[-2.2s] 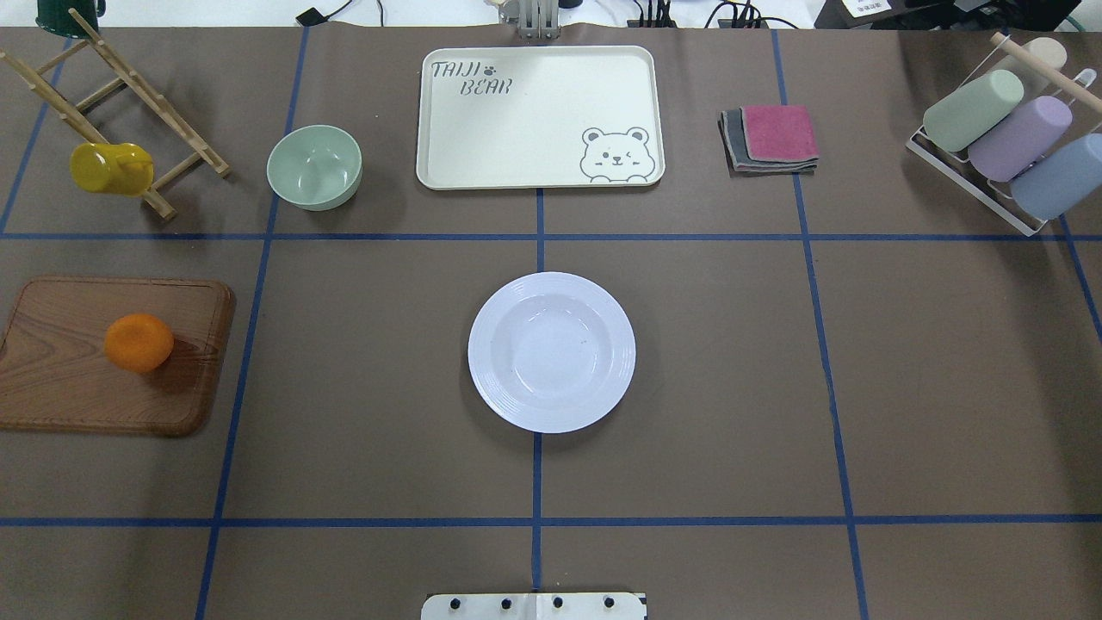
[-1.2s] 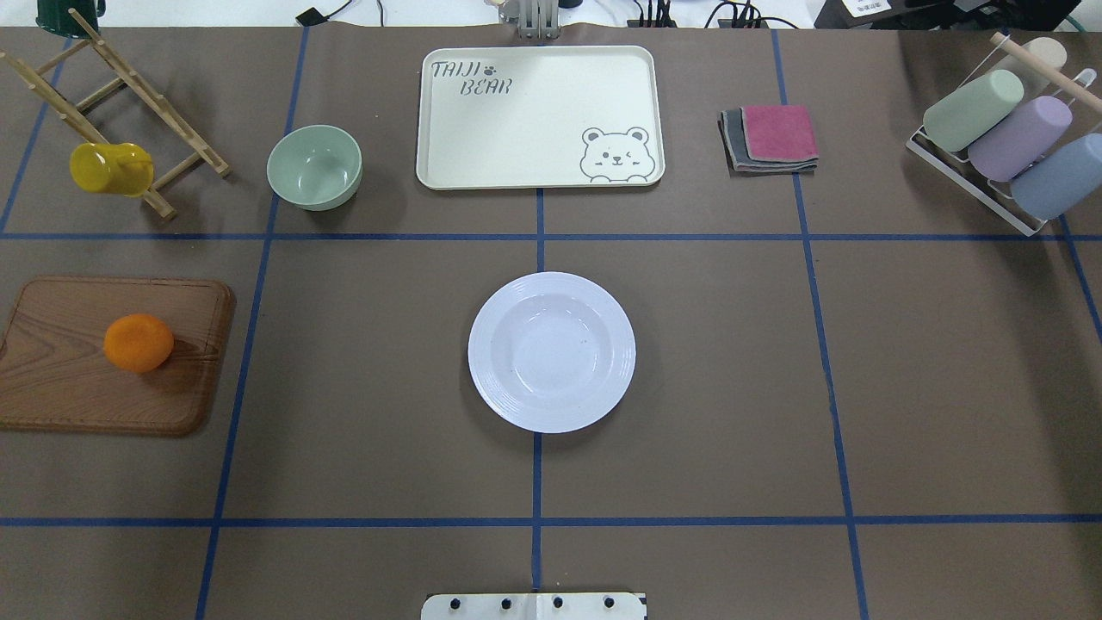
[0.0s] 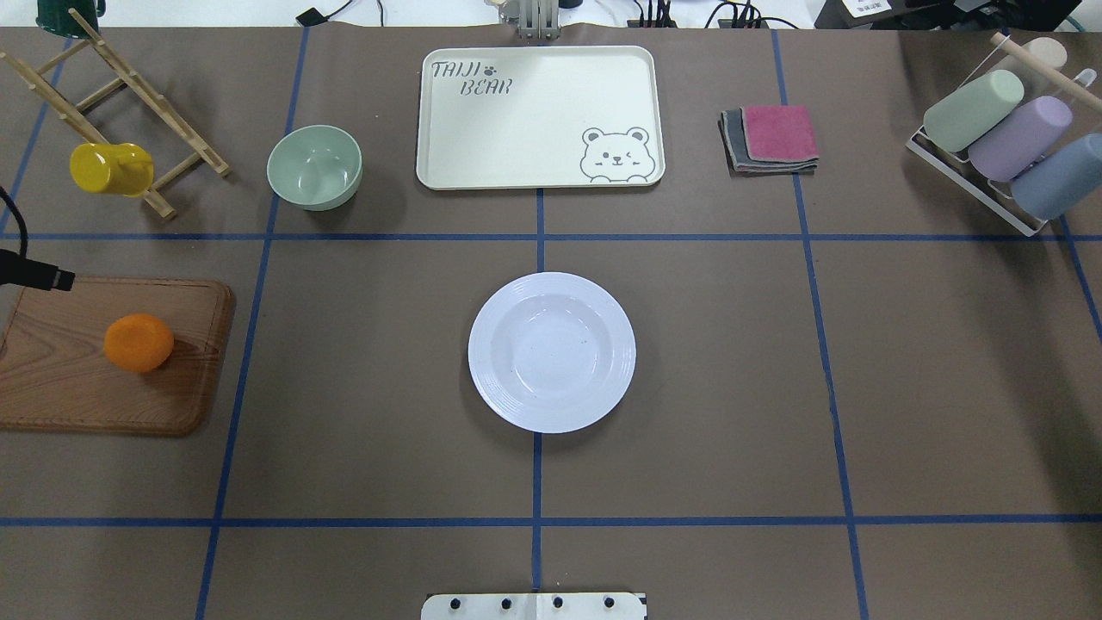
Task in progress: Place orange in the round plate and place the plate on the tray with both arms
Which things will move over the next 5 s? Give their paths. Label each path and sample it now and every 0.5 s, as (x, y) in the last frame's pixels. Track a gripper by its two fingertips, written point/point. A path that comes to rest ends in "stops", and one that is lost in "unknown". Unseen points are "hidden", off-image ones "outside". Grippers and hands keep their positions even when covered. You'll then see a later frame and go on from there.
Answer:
orange: (138, 343) (138, 343) (138, 343) (139, 342) (169, 327) (273, 292) (426, 313) (528, 325) (546, 337) stops
robot's left gripper: (2, 264)/(65, 281) (77, 307)/(141, 323) (96, 327)/(160, 343) (104, 331)/(166, 347) (128, 323)/(180, 336) (247, 283)/(304, 290) (403, 308)/(463, 308) (501, 322)/(557, 318) (521, 335)/(576, 332) (500, 321)/(567, 320) (329, 245)/(403, 260)
robot's right gripper: outside outside outside outside outside outside (1094, 227)/outside (955, 216)/(1016, 221) (844, 226)/(904, 239) (789, 243)/(848, 264) (699, 272)/(750, 311)

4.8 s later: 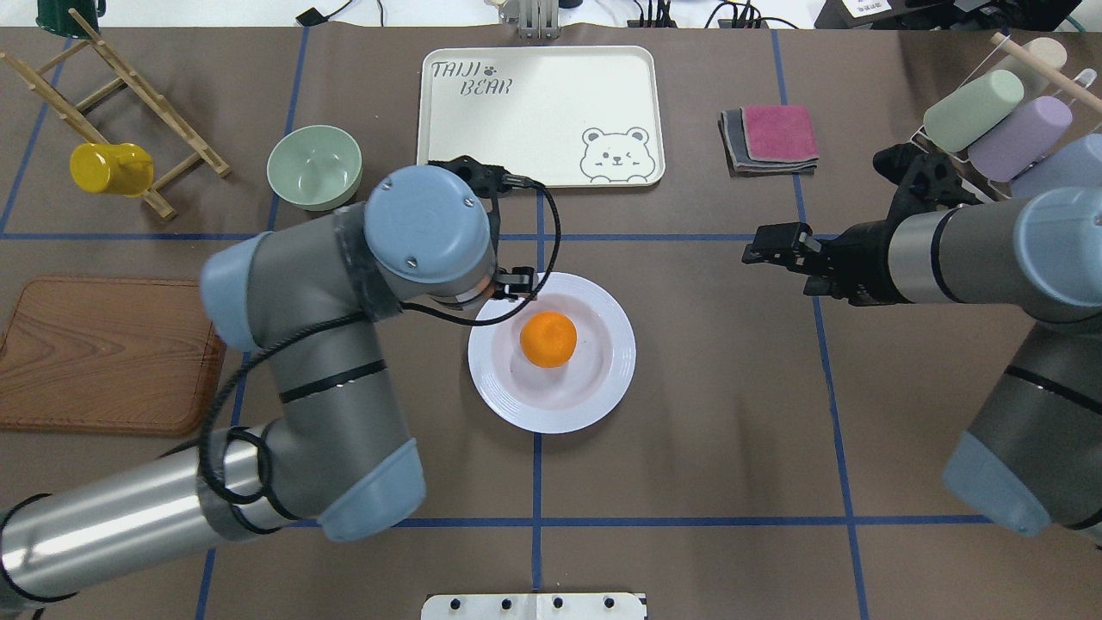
orange: (548, 338) (548, 338) (548, 338) (548, 338) (548, 338) (548, 338) (548, 338) (539, 321) (537, 291) (555, 202) (556, 108)
white round plate: (551, 351) (551, 351) (551, 351) (551, 351) (551, 351) (551, 351) (551, 351) (550, 340) (551, 312) (559, 221) (562, 130)
robot's left gripper: (432, 285)/(504, 292) (192, 196)/(266, 223) outside outside outside outside outside outside outside stops
robot's right gripper: (744, 256)/(801, 286) (663, 295)/(709, 340) (635, 333)/(669, 381) (635, 366)/(659, 411) (624, 387)/(647, 433) (599, 378)/(626, 422) (590, 371)/(612, 407) (590, 372)/(597, 383) (593, 348)/(596, 354) (601, 250)/(602, 256) (591, 158)/(594, 165)

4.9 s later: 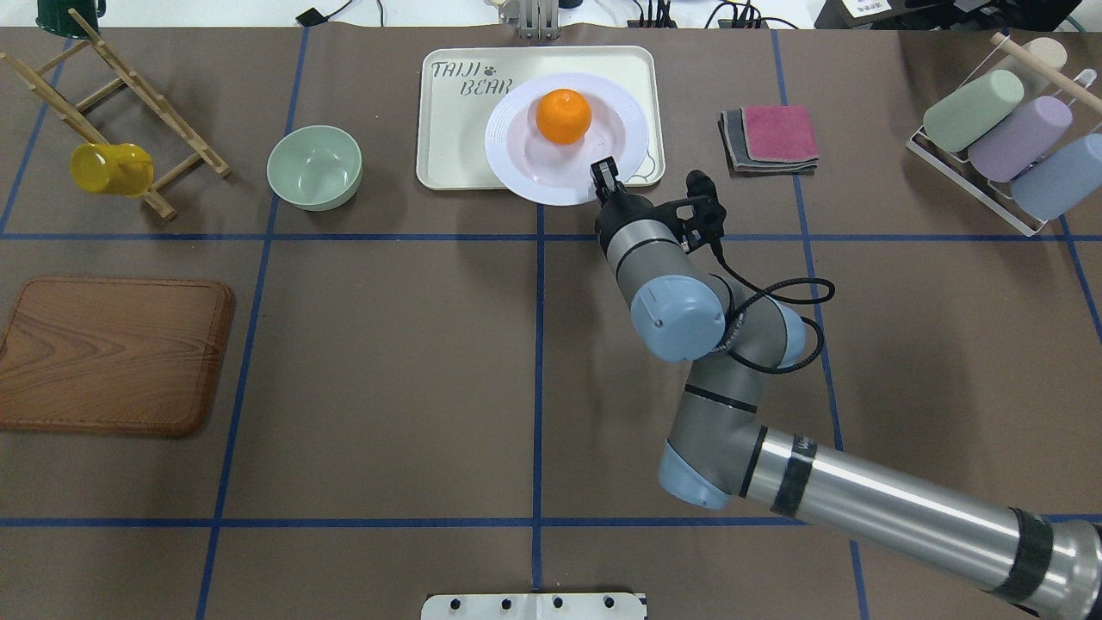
orange: (563, 115) (533, 84) (538, 90) stops
white round plate: (567, 138) (546, 104) (547, 110) stops
robot's right gripper: (597, 172)/(600, 178) (570, 132)/(572, 138) (562, 122)/(575, 155) (577, 135)/(625, 175) (707, 121)/(771, 136) (919, 105)/(989, 99) outside outside outside stops

